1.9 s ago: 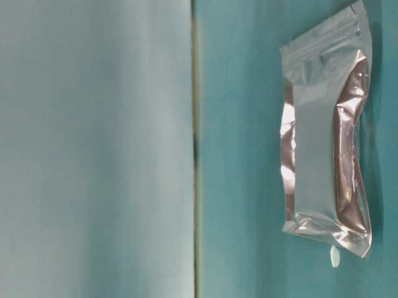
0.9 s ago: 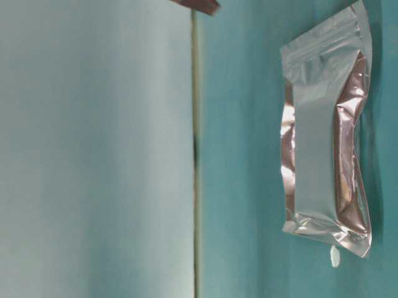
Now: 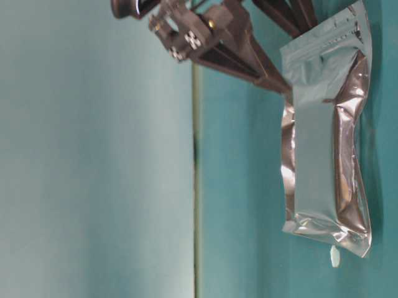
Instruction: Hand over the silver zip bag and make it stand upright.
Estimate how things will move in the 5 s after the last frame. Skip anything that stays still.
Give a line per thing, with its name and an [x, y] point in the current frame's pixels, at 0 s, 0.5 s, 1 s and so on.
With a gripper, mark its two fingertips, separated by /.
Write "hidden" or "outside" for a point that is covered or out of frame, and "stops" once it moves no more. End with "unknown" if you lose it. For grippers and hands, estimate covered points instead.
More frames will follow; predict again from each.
silver zip bag: [325, 132] [326, 134] [327, 137] [321, 136] [273, 104] [238, 84] [224, 78] [198, 90] [193, 118] [211, 122] [219, 129]
left gripper: [289, 90]/[323, 53] [299, 91]/[324, 57] [311, 83]/[325, 59] [311, 67]/[313, 63] [219, 52]/[220, 49] [173, 53]/[174, 50] [154, 66]/[154, 63] [134, 88]/[133, 86] [132, 119]/[131, 117] [149, 126]/[148, 124] [156, 134]/[154, 132]

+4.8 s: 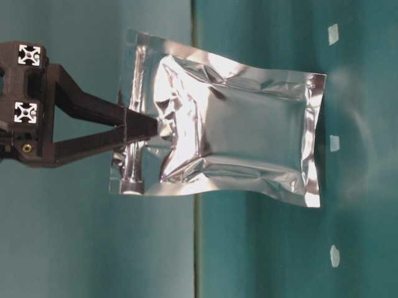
silver zip bag: [218, 124] [221, 137] [222, 136] [223, 137] [224, 139] [224, 140] [225, 141] [227, 139] stops
left gripper: [157, 129]/[156, 126] [153, 143]/[152, 141] [157, 143]/[156, 141] [160, 145]/[159, 142] [163, 146]/[161, 144] [165, 148]/[163, 145] [166, 150]/[165, 148] [170, 147]/[168, 145] [172, 145]/[170, 143] stops
right gripper: outside outside outside outside outside [207, 271]/[195, 254] [243, 217]/[225, 211] [264, 178]/[242, 180] [274, 153]/[248, 161] [289, 135]/[260, 146] [283, 128]/[268, 136]

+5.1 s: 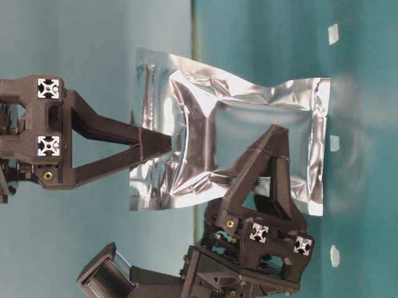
left gripper: [172, 145]/[170, 143] [173, 142]/[172, 140] [182, 140]/[167, 142] [136, 143]/[119, 146] [62, 128]/[56, 128] [23, 78]/[21, 68] [10, 25]/[3, 13] outside outside outside outside

